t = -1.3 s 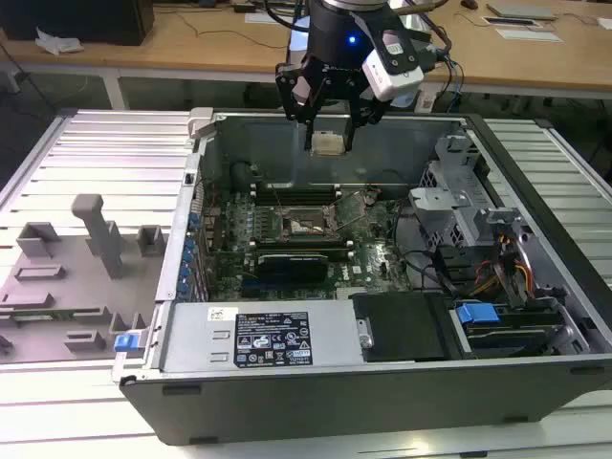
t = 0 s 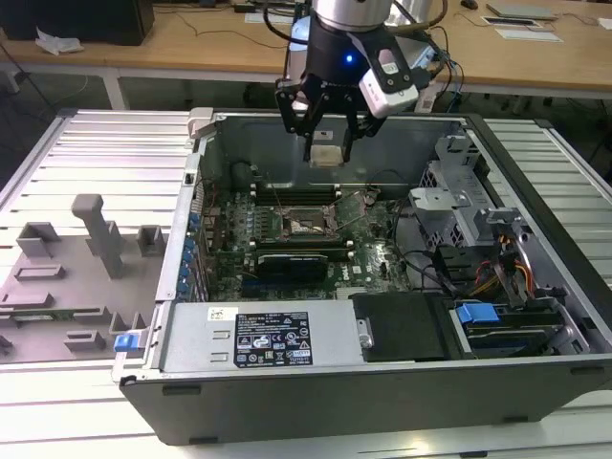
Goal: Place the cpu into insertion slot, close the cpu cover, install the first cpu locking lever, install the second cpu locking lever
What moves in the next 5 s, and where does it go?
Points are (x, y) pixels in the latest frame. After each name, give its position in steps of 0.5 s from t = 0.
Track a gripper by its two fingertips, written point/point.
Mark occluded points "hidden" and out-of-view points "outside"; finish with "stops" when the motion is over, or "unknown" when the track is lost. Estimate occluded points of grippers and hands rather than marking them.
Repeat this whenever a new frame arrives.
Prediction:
silver CPU chip: (327, 156) (326, 163) (325, 170) (324, 177) (323, 182) (324, 182) (325, 184) stops
gripper: (342, 160)/(309, 158) (340, 173)/(308, 172) (338, 180)/(307, 179) (339, 184)/(308, 181) (340, 186)/(309, 181) (341, 187)/(311, 181) (342, 190)/(313, 180) (342, 191)/(314, 180) (342, 193)/(316, 180) stops

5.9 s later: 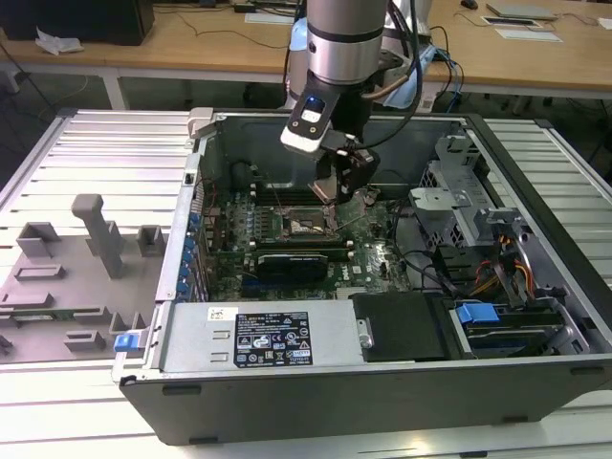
silver CPU chip: (326, 190) (327, 192) (327, 194) (326, 196) (325, 198) (322, 202) (320, 205) (317, 208) stops
gripper: (342, 200)/(324, 181) (340, 203)/(327, 183) (339, 206)/(329, 186) (337, 212)/(330, 190) (333, 212)/(327, 191) (329, 212)/(323, 192) (324, 215)/(319, 194) (321, 221)/(316, 201) stops

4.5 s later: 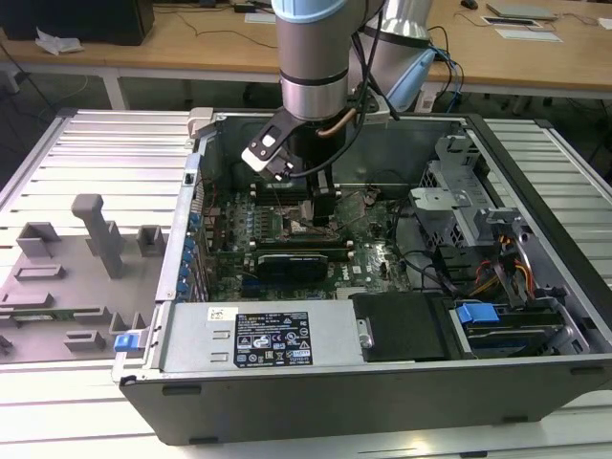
silver CPU chip: (316, 210) (315, 210) (313, 210) (311, 211) (309, 213) (308, 215) (307, 216) stops
gripper: (320, 223)/(316, 203) (320, 223)/(316, 203) (319, 222)/(315, 202) (315, 224)/(312, 204) (313, 225)/(310, 205) (312, 225)/(310, 205) (310, 228)/(307, 208) (308, 231)/(306, 212) stops

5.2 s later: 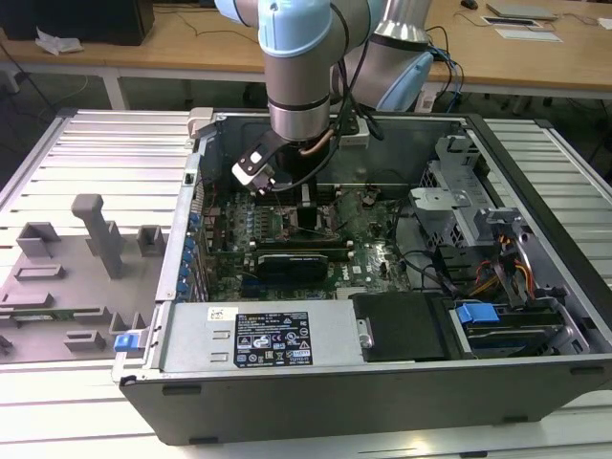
gripper: (308, 233)/(306, 213) (309, 233)/(307, 213) (309, 233)/(307, 214) (309, 235)/(307, 212) (309, 231)/(307, 209) (309, 229)/(307, 208) (309, 223)/(308, 215) (308, 219)/(308, 219) (309, 216)/(309, 216) (310, 208)/(310, 208) (310, 203)/(310, 202)

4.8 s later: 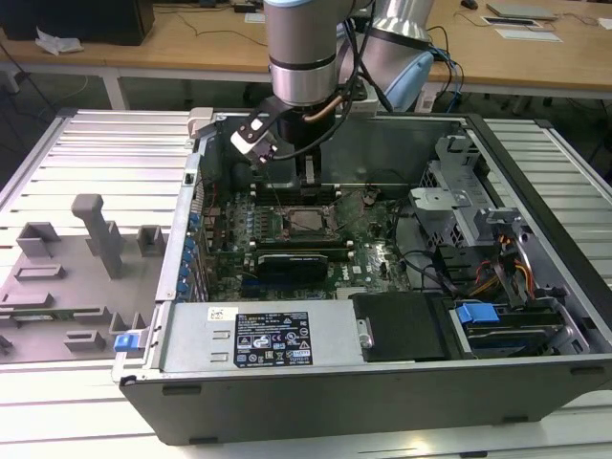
gripper: (310, 204)/(310, 203) (310, 202)/(310, 202) (310, 202)/(310, 202) (310, 202)/(310, 202) (311, 198)/(310, 198) (316, 198)/(316, 198) (323, 197)/(323, 196) (329, 194)/(329, 194) (350, 195)/(350, 195) (370, 196)/(370, 196) (375, 199)/(375, 198)

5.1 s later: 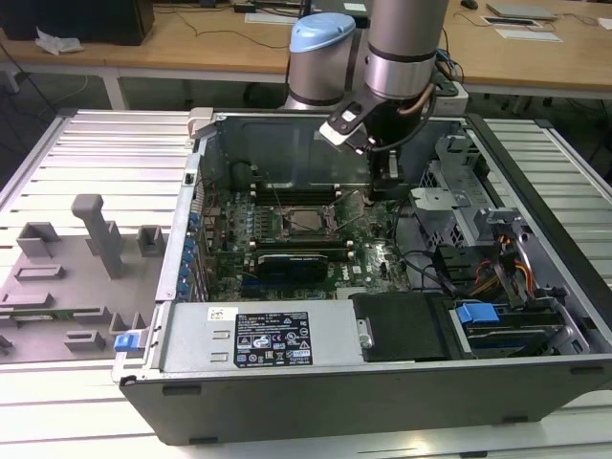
metal CPU socket cover: (347, 209) (347, 209) (347, 209) (346, 209) (344, 207) (340, 206) (333, 208) (324, 213) (314, 217) (307, 221) (307, 221)
gripper: (375, 199)/(375, 199) (375, 204)/(375, 203) (373, 208)/(373, 208) (372, 208)/(371, 208) (364, 206)/(364, 206) (360, 206)/(360, 205) (351, 205)/(351, 205) (343, 204)/(342, 204) (338, 204)/(338, 203) (334, 204)/(334, 203) (324, 204)/(324, 204)

